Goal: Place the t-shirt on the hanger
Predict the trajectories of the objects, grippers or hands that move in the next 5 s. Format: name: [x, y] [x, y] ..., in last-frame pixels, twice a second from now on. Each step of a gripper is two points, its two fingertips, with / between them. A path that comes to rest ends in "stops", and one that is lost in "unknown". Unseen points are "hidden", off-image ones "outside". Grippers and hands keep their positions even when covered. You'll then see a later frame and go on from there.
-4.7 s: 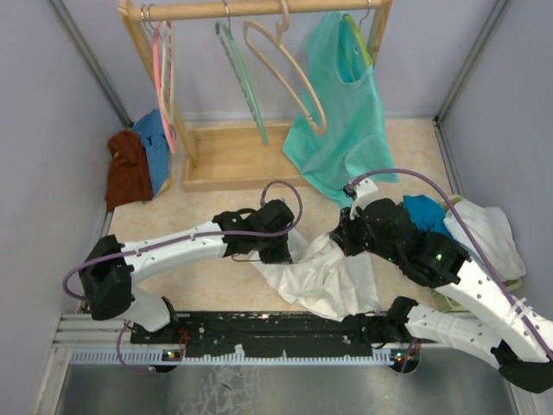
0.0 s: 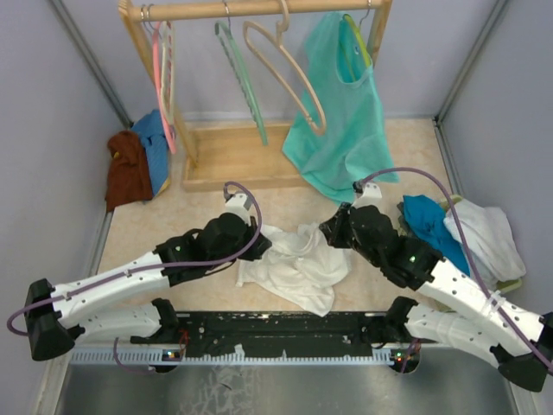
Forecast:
beige hanger: [285, 71] [285, 71] [285, 71] [285, 71] [283, 72] [283, 67] [295, 63] [313, 127] [332, 203] [338, 252] [337, 265]
robot's left gripper: [270, 242]/[270, 242] [271, 233]/[271, 233] [272, 240]/[272, 240] [270, 242]/[270, 242] [268, 242]/[268, 242] [267, 241]/[267, 241] [267, 240]/[267, 240] [267, 241]/[267, 241] [262, 244]/[262, 244] [249, 249]/[249, 249] [245, 251]/[245, 251]
robot's right gripper: [321, 225]/[321, 225] [311, 178]/[332, 174] [300, 86]/[324, 82] [298, 72]/[318, 67] [289, 82]/[297, 81] [298, 73]/[298, 73] [309, 70]/[309, 70] [329, 98]/[329, 98] [376, 189]/[376, 188] [369, 263]/[369, 263] [368, 270]/[368, 270]

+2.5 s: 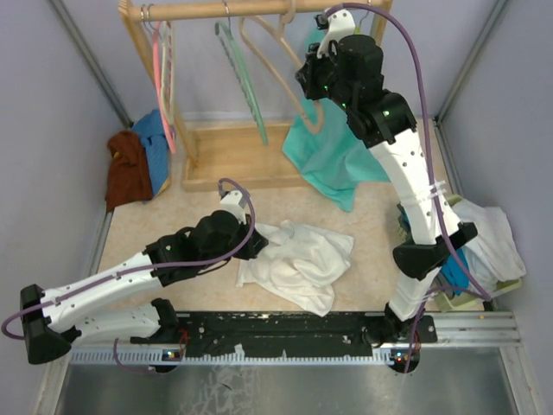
beige hanger: [283, 67] [295, 63] [313, 130] [333, 206] [338, 253] [337, 266] [331, 257] [329, 259] [332, 262] [327, 258] [311, 240]
robot's left gripper: [267, 241]/[267, 241] [267, 240]/[267, 240] [267, 241]/[267, 241] [261, 244]/[261, 244] [248, 249]/[248, 249] [245, 251]/[245, 251] [246, 250]/[246, 250] [250, 241]/[250, 241] [251, 237]/[251, 237] [248, 237]/[248, 237] [244, 225]/[244, 225]
robot's right gripper: [298, 73]/[298, 73] [310, 69]/[310, 69] [331, 99]/[331, 99] [377, 195]/[377, 195] [369, 264]/[369, 264] [368, 269]/[368, 269] [357, 258]/[357, 258] [354, 260]/[355, 260] [360, 264]/[360, 264] [359, 269]/[359, 269] [341, 246]/[342, 246]

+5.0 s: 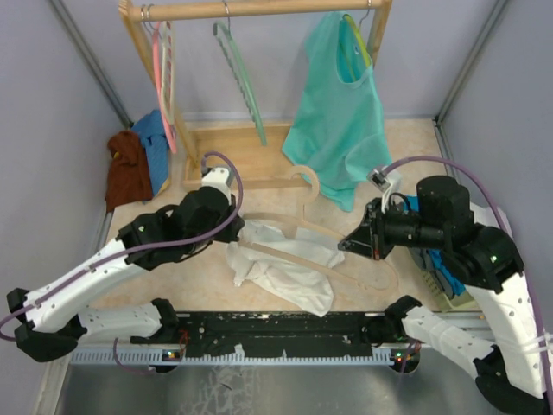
white t-shirt: [287, 260] [266, 243] [267, 251] [262, 251] [259, 244] [255, 229] [252, 214] [249, 207] stops
beige hanger: [311, 239] [311, 215] [304, 234] [299, 231] [301, 228] [304, 219] [308, 210] [308, 203] [305, 202] stops
robot's left gripper: [243, 222]/[243, 222] [254, 190]/[254, 190] [272, 200]/[272, 200] [288, 205]/[288, 205] [286, 195]/[293, 201] [251, 168]/[261, 176] [198, 184]/[208, 186] [202, 217]/[211, 219] [204, 213]/[221, 215] [197, 205]/[215, 206] [197, 197]/[197, 197]
robot's right gripper: [339, 242]/[339, 242] [336, 221]/[336, 221] [330, 237]/[330, 236] [324, 237]/[324, 237] [331, 248]/[332, 248] [338, 250]/[338, 250] [353, 242]/[353, 242] [362, 235]/[362, 235] [359, 233]/[359, 233] stops

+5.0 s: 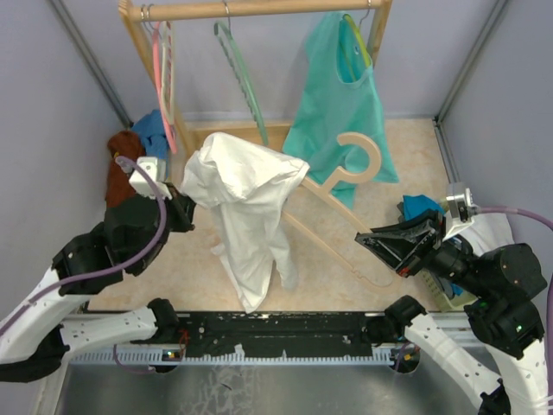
white t-shirt: [246, 207] [247, 207] [247, 207] [245, 208] [243, 208] [242, 208] [241, 204] [235, 199] [229, 195] [254, 200] [241, 190]
beige hanger: [303, 201] [303, 201] [303, 201] [300, 201] [299, 201] [298, 200] [300, 201] [306, 211] [312, 221] [321, 209] [310, 198]
robot's left gripper: [196, 196]/[196, 196] [191, 208]/[195, 209] [187, 201]/[201, 201] [183, 229]/[202, 222] [185, 218]/[196, 212] [191, 208]/[194, 205] [165, 176]/[165, 176] [138, 124]/[138, 124] [151, 81]/[151, 81] [158, 79]/[158, 79] [150, 74]/[150, 74]
robot's right gripper: [357, 230]/[357, 230] [357, 231]/[357, 230] [357, 231]/[357, 231] [353, 230]/[354, 230] [353, 229]/[353, 229] [352, 229]/[352, 229] [355, 229]/[355, 229] [365, 243]/[365, 243] [364, 260]/[364, 260] [380, 248]/[380, 248] [359, 235]/[359, 235]

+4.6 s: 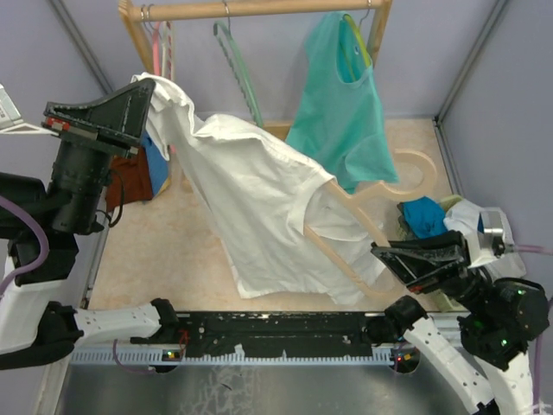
white t-shirt: [261, 202] [236, 187] [250, 188] [259, 194] [257, 193] [258, 195] [257, 196] [252, 195] stops
beige hanger: [323, 205] [306, 196] [320, 195] [315, 189] [306, 184] [298, 179] [291, 174] [284, 172] [279, 172] [276, 170] [275, 169]
robot's left gripper: [153, 78]/[153, 78] [155, 74]/[155, 74] [171, 79]/[171, 79] [173, 79]/[175, 79] [175, 84]/[185, 84] [236, 97]/[254, 100] [252, 143]/[269, 147] [240, 147]/[261, 153] [262, 154]/[283, 163] [255, 152]/[275, 159] [268, 154]/[271, 155]
robot's right gripper: [373, 241]/[373, 241] [355, 231]/[355, 231] [376, 233]/[376, 233] [368, 232]/[368, 231] [355, 220]/[356, 220] [364, 211]/[364, 211] [334, 207]/[334, 206] [326, 202]/[326, 202] [322, 200]/[322, 199] [319, 197]/[319, 197] [318, 197]/[318, 197]

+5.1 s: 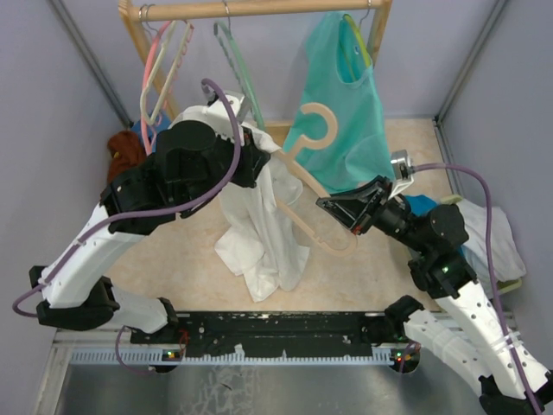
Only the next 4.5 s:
white t-shirt: [251, 196] [249, 193] [250, 199] [260, 231] [257, 242] [248, 258] [243, 272] [242, 275] [242, 277] [239, 277]
beige hanger: [275, 169] [279, 167] [282, 172] [283, 199] [274, 214] [268, 245] [272, 264] [271, 263] [269, 263] [269, 259]
robot's left gripper: [267, 154]/[270, 155] [283, 159]/[285, 160] [297, 174]/[307, 181] [303, 192]/[309, 218] [288, 172]/[297, 205] [253, 166]/[271, 203] [274, 223]/[286, 251] [264, 239]/[274, 264] [279, 250]/[285, 261] [284, 252]/[285, 254]
robot's right gripper: [318, 197]/[318, 197] [319, 195]/[319, 195] [319, 199]/[319, 199] [331, 224]/[331, 224] [328, 232]/[328, 232] [323, 260]/[323, 260] [324, 271]/[324, 271] [324, 272]/[324, 272] [322, 268]/[322, 268] [323, 267]/[322, 258]

